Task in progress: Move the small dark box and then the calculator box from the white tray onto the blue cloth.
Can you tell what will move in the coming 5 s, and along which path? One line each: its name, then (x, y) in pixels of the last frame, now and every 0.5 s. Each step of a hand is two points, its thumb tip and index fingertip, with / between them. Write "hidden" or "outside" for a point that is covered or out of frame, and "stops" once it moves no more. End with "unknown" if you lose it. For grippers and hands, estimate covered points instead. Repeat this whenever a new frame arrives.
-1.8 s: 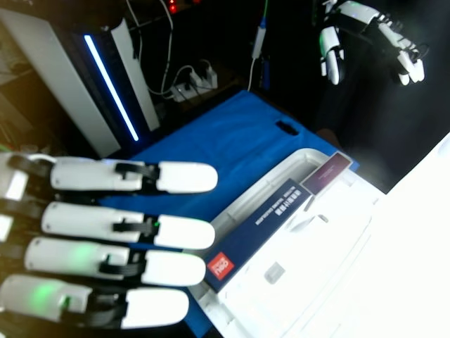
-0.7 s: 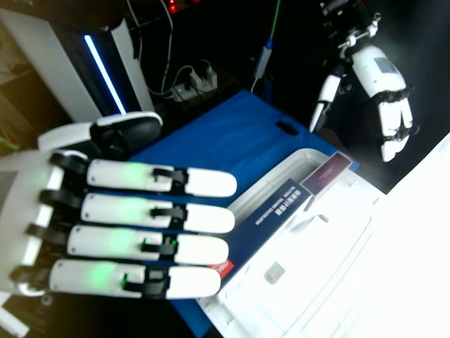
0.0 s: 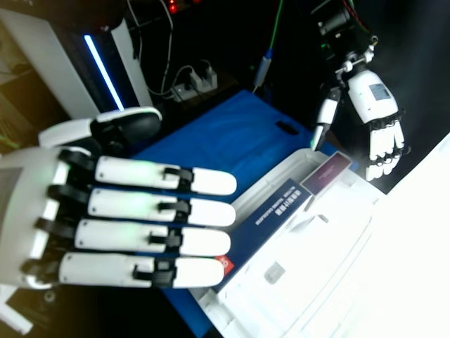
small maroon and white box: (326, 182) (326, 182) (329, 175) (320, 143) (298, 135) (274, 134) (250, 133) (244, 134) (243, 136) stops
left robot hand: (162, 118)/(236, 184) (161, 113)/(237, 180) (162, 115)/(238, 180) (166, 116)/(243, 173) (167, 120)/(243, 177) (167, 125)/(241, 183) (168, 129)/(239, 189) (167, 135)/(238, 200) (166, 142)/(238, 212) (169, 161)/(239, 240) (199, 192)/(281, 279)
right robot hand: (314, 150)/(369, 180) (313, 159)/(356, 186) (323, 156)/(347, 176) (320, 124)/(336, 148) (301, 117)/(316, 140) (280, 116)/(294, 138) (258, 116)/(272, 135) (253, 114)/(270, 136) (252, 112)/(272, 139) (258, 109)/(282, 138) (269, 101)/(314, 125)

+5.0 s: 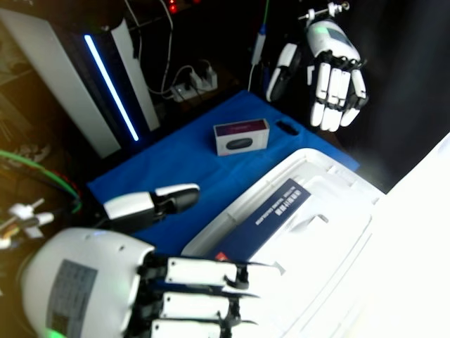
navy and white calculator box: (256, 242) (256, 242) (256, 242) (252, 234) (244, 207) (230, 183) (210, 165) (201, 160) (197, 166) (192, 172) (188, 176)
left robot hand: (199, 192)/(281, 279) (207, 213)/(284, 323) (219, 211)/(294, 299) (219, 236)/(265, 280) (208, 211)/(258, 245) (192, 188)/(244, 210) (178, 166)/(226, 179) (176, 149)/(222, 166) (175, 146)/(222, 170) (175, 144)/(222, 173) (169, 131)/(226, 165)
right robot hand: (269, 101)/(314, 125) (262, 88)/(326, 101) (259, 82)/(328, 88) (258, 82)/(327, 89) (267, 90)/(336, 101) (277, 94)/(348, 105) (283, 94)/(355, 102) (278, 95)/(353, 105) (277, 93)/(354, 108) (275, 92)/(355, 111) (277, 89)/(361, 107)

